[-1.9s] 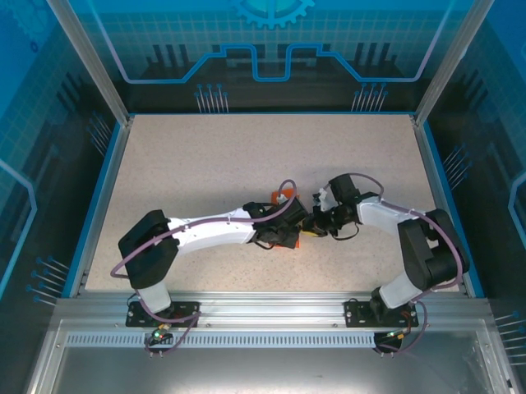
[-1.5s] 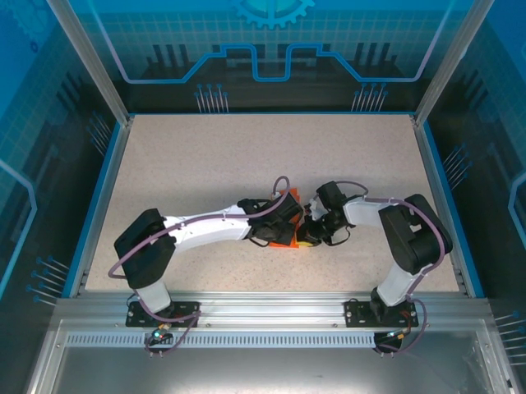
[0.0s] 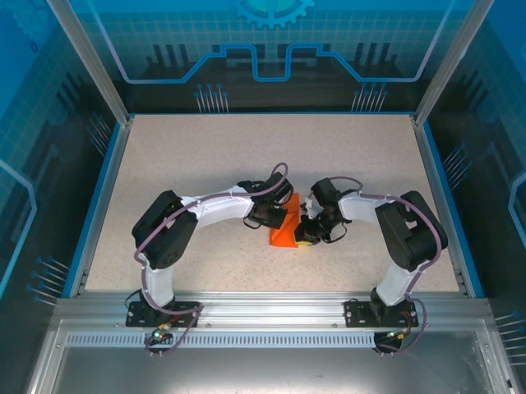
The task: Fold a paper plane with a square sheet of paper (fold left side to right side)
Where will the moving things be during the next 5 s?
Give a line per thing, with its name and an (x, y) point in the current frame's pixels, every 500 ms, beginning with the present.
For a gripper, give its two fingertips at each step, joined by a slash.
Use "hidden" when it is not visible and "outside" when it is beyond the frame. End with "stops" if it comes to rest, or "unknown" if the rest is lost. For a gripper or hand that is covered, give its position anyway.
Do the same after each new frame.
robot's right gripper: (296, 243)/(297, 243) (296, 243)/(297, 243) (296, 243)/(297, 243) (296, 243)/(297, 243) (295, 242)/(297, 243) (295, 236)/(297, 236) (296, 241)/(298, 241) (297, 242)/(298, 243) (293, 220)/(294, 221) (285, 212)/(286, 213) (287, 215)/(289, 216)

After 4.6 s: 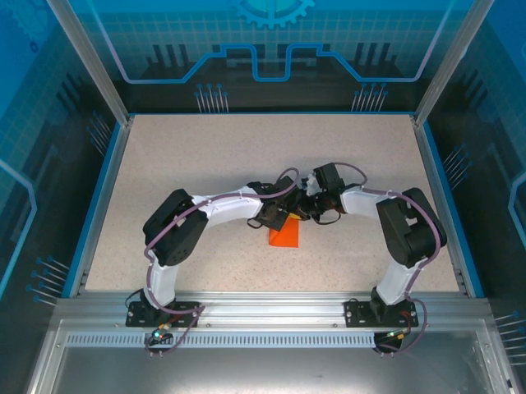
robot's left gripper: (271, 221)/(272, 221) (271, 221)/(272, 221) (270, 222)/(270, 222) (270, 222)/(270, 222) (269, 220)/(272, 222) (268, 213)/(277, 216) (279, 229)/(287, 231) (274, 238)/(281, 240) (272, 242)/(278, 244) (268, 244)/(274, 245) (267, 242)/(273, 242)

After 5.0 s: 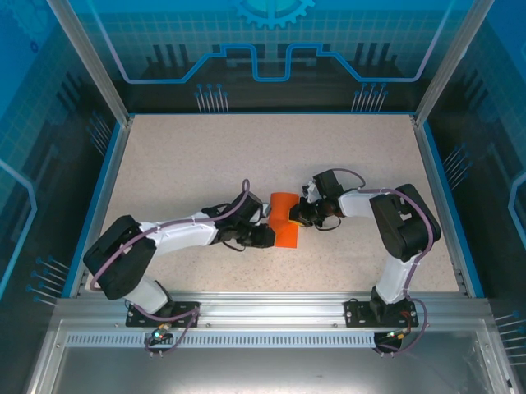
robot's left gripper: (267, 242)/(273, 242) (270, 239)/(276, 239) (270, 239)/(274, 239) (269, 239)/(273, 239) (269, 239)/(272, 239) (269, 239)/(272, 239) (269, 239)/(273, 239) (278, 223)/(284, 223) (287, 229)/(292, 229) (283, 232)/(287, 232) (283, 232)/(286, 232)
robot's right gripper: (289, 220)/(291, 221) (289, 220)/(291, 221) (291, 220)/(293, 221) (276, 231)/(278, 231) (278, 233)/(279, 233) (284, 229)/(285, 229) (297, 221)/(299, 222) (297, 221)/(298, 221) (297, 221)/(298, 221) (296, 218)/(298, 218) (290, 224)/(292, 225)

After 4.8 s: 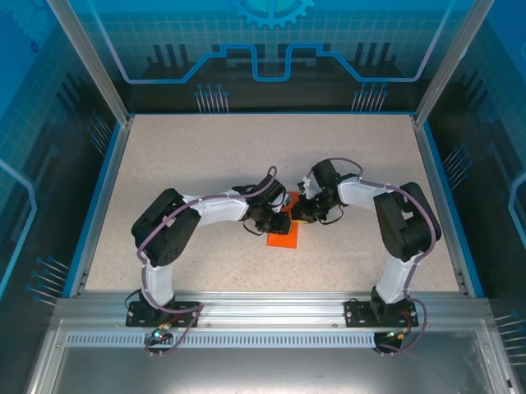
robot's left gripper: (283, 232)/(287, 232) (282, 233)/(285, 233) (274, 238)/(278, 239) (265, 246)/(268, 246) (277, 229)/(280, 230) (277, 238)/(281, 238) (266, 245)/(269, 246) (252, 241)/(261, 242) (265, 222)/(275, 221) (268, 221)/(272, 221) (262, 219)/(272, 219)
robot's right gripper: (291, 220)/(293, 221) (290, 224)/(291, 225) (290, 225)/(292, 225) (290, 225)/(292, 225) (290, 225)/(292, 225) (290, 225)/(292, 225) (290, 225)/(292, 225) (289, 217)/(296, 218) (299, 219)/(311, 221) (289, 218)/(300, 223) (284, 218)/(284, 218)

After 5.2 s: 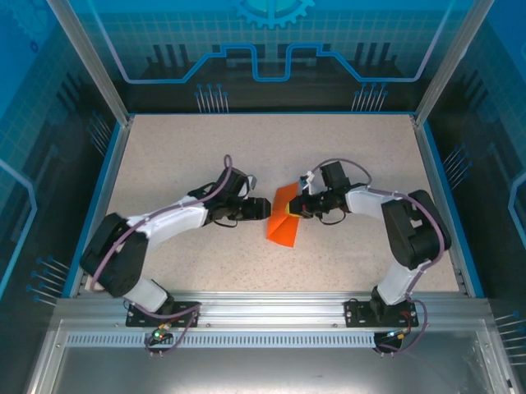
orange paper: (284, 215) (290, 179) (290, 165) (288, 166) (281, 181) (262, 195) (267, 209) (269, 212) (271, 215) stops
robot's left gripper: (251, 213)/(268, 212) (253, 191)/(272, 187) (272, 184)/(280, 181) (277, 180)/(279, 178) (274, 193)/(275, 193) (259, 211)/(260, 212) (268, 220)/(269, 220) (279, 227)/(292, 234) (247, 197)/(266, 194) (245, 208)/(259, 201) (252, 217)/(265, 211)
robot's right gripper: (286, 212)/(286, 212) (298, 176)/(298, 176) (294, 170)/(294, 170) (294, 170)/(294, 170) (301, 175)/(306, 177) (340, 205)/(360, 212) (351, 211)/(372, 221) (348, 211)/(369, 221) (307, 206)/(323, 211) (275, 194)/(289, 197) (277, 201)/(290, 203)

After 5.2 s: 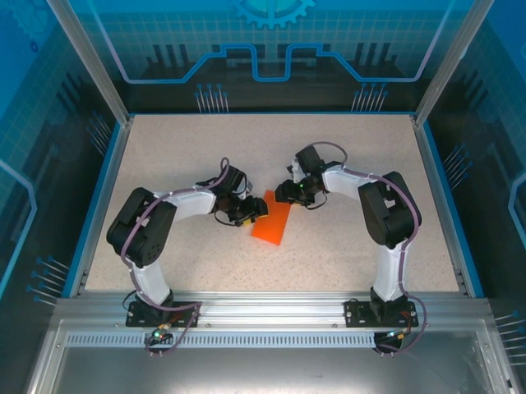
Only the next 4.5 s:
robot's left gripper: (254, 221)/(266, 215) (260, 220)/(266, 217) (268, 220)/(268, 220) (269, 221)/(269, 221) (268, 222)/(269, 221) (267, 222)/(267, 222) (253, 220)/(264, 215) (275, 198)/(281, 196) (280, 210)/(285, 209) (281, 211)/(285, 210)
robot's right gripper: (277, 201)/(289, 203) (278, 200)/(290, 202) (285, 214)/(300, 209) (271, 263)/(281, 243) (263, 250)/(270, 233) (267, 241)/(268, 240) (274, 245)/(274, 245) (274, 245)/(274, 245) (276, 246)/(276, 246) (281, 236)/(281, 236)

